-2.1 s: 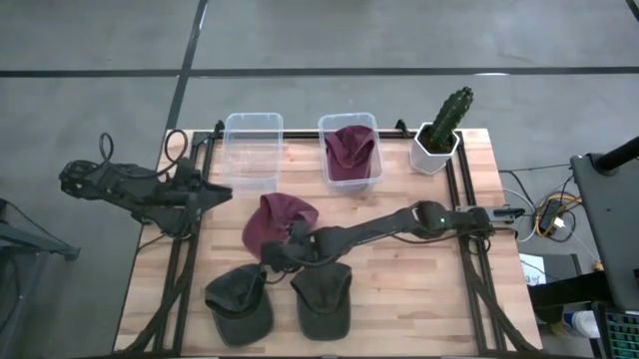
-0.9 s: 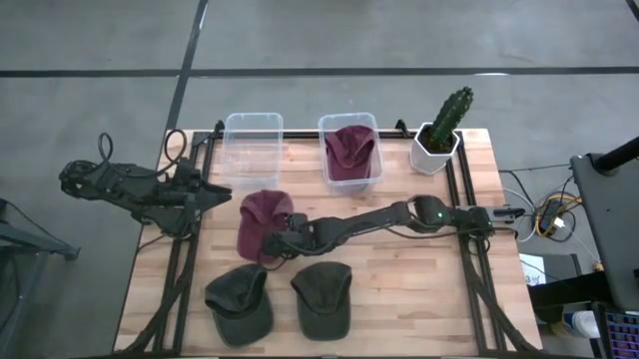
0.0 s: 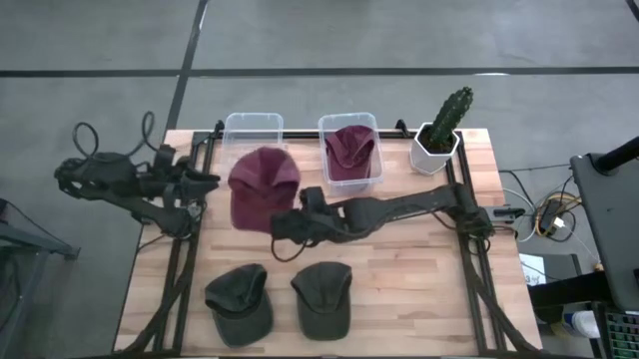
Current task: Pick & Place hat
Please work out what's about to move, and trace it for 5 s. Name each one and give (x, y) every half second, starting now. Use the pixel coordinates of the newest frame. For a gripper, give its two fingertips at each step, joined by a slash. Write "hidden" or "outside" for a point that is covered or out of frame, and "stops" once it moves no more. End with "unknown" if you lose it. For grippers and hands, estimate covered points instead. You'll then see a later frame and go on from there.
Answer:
maroon cap: (264, 189) (270, 161) (265, 158) (260, 159) (230, 137) (236, 139) (266, 155) (278, 160) (265, 145) (255, 136) (257, 146)
robot's left gripper: (231, 185)/(231, 191) (230, 182)/(231, 189) (241, 186)/(243, 194) (240, 183)/(240, 184) (217, 157)/(217, 157) (209, 150)/(209, 150) (240, 168)/(240, 168) (270, 164)/(270, 164) (239, 137)/(239, 136) (233, 142)/(233, 142) (235, 150)/(237, 150)
robot's right gripper: (285, 214)/(286, 214) (290, 191)/(290, 191) (284, 188)/(285, 187) (279, 187)/(279, 187) (289, 186)/(298, 179) (292, 185)/(304, 173) (291, 190)/(301, 177) (302, 200)/(308, 183) (314, 191)/(320, 173) stops

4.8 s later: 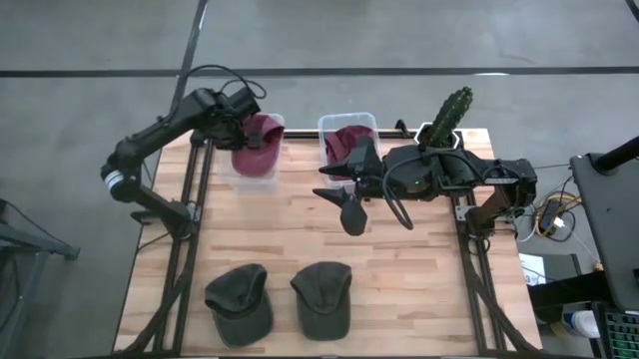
robot's left gripper: (235, 149)/(236, 149) (231, 147)/(238, 148) (226, 149)/(238, 151) (232, 147)/(244, 148) (247, 140)/(257, 143) (245, 133)/(255, 139) (254, 138)/(262, 145) (260, 138)/(267, 146) (265, 142)/(270, 151) (267, 140)/(271, 149) (268, 134)/(273, 143)
robot's right gripper: (314, 192)/(319, 173) (314, 192)/(319, 174) (317, 195)/(322, 177) (324, 203)/(330, 187) stops

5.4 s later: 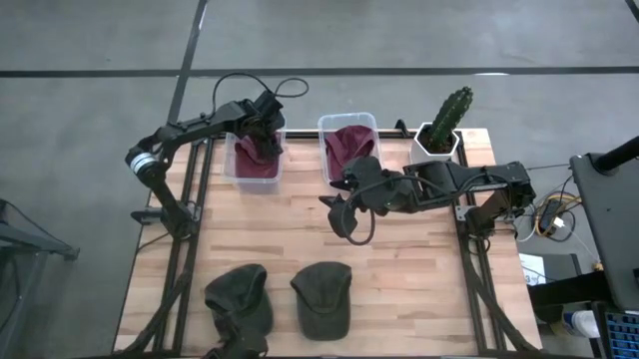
maroon cap: (258, 154) (257, 153) (259, 153) (259, 151) (257, 139) (253, 116) (263, 108) (276, 105) (286, 101) (275, 103) (263, 105)
robot's left gripper: (270, 136)/(270, 136) (265, 130)/(265, 130) (262, 131)/(262, 131) (259, 129)/(259, 129) (249, 117)/(249, 117) (240, 93)/(240, 93) (249, 83)/(249, 83) (258, 72)/(258, 72) (278, 75)/(278, 75) stops
robot's right gripper: (320, 199)/(330, 186) (320, 199)/(330, 186) (320, 199)/(330, 186) (320, 200)/(329, 187) (320, 201)/(329, 188) (314, 186)/(324, 173) (295, 173)/(306, 160) (295, 167)/(305, 154) (278, 148)/(291, 137) (287, 134)/(299, 125) (292, 127)/(292, 127)

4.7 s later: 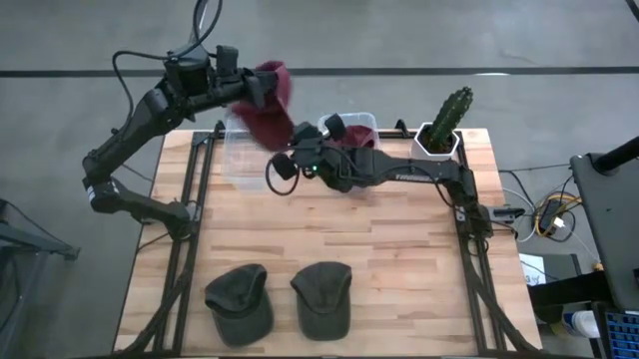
maroon cap: (266, 106) (264, 100) (281, 88) (306, 112) (333, 133) (341, 140) (344, 142) (348, 145) stops
robot's left gripper: (278, 75)/(278, 75) (277, 69)/(278, 70) (265, 69)/(267, 72) (256, 72)/(258, 75) (260, 73)/(262, 76) (259, 73)/(261, 76) (259, 74)/(261, 77) (267, 81)/(270, 84) (272, 89)/(274, 92) (272, 96)/(275, 98) (273, 98)/(275, 100)
robot's right gripper: (292, 131)/(295, 129) (297, 119)/(297, 119) (308, 105)/(308, 105) (338, 129)/(339, 129) (363, 148)/(363, 148) (367, 155)/(368, 155) (365, 160)/(367, 160) (352, 162)/(368, 158) (338, 182)/(354, 175) (338, 225)/(352, 216) (357, 276)/(371, 266)

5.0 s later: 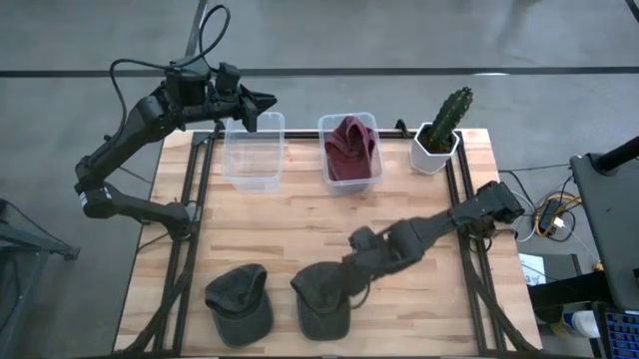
black cap: (323, 300) (323, 300) (323, 300) (323, 300) (315, 279) (313, 206) (307, 146) (299, 92) (295, 61) (295, 53) (295, 50)
robot's left gripper: (273, 98)/(275, 100) (272, 99)/(275, 101) (272, 99)/(274, 101) (272, 100)/(274, 103) (272, 101)/(274, 104) (252, 96)/(254, 99) (224, 99)/(225, 102) (232, 101)/(233, 105) (244, 100)/(245, 104) (230, 92)/(232, 96) (243, 91)/(245, 95)
robot's right gripper: (357, 276)/(371, 266) (345, 312)/(358, 307) (347, 307)/(360, 304) (341, 306)/(351, 304) (339, 292)/(339, 292) (332, 223)/(332, 223) (333, 151)/(333, 151) (328, 100)/(329, 100) (307, 89)/(307, 89) (315, 81)/(315, 81) (314, 79)/(314, 79)

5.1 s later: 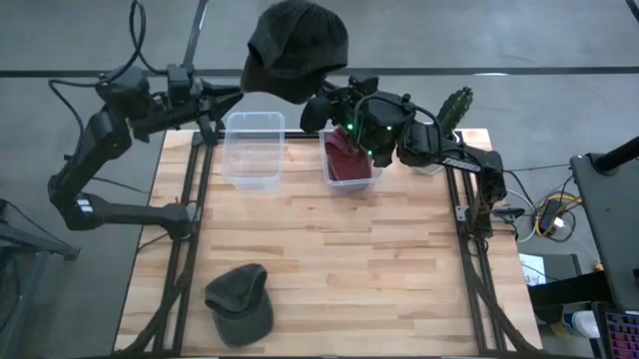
black cap: (295, 50) (293, 50) (287, 56) (270, 76) (255, 103) (247, 124) (251, 136) (254, 148) (258, 156) stops
robot's left gripper: (243, 89)/(245, 93) (248, 86)/(250, 90) (243, 85)/(243, 86) (223, 85)/(223, 85) (219, 116)/(219, 116) (224, 149)/(224, 149) (236, 157)/(236, 157) (238, 163)/(242, 161) (241, 165)/(246, 162) (231, 134)/(235, 133) (219, 125)/(221, 126)
robot's right gripper: (314, 80)/(314, 80) (310, 83)/(310, 83) (304, 90)/(307, 89) (300, 106)/(316, 95) (299, 117)/(314, 101) (307, 120)/(321, 104) (308, 124)/(322, 108) (308, 125)/(321, 110) (301, 144)/(313, 129) (292, 209)/(299, 196) (287, 241)/(295, 236)

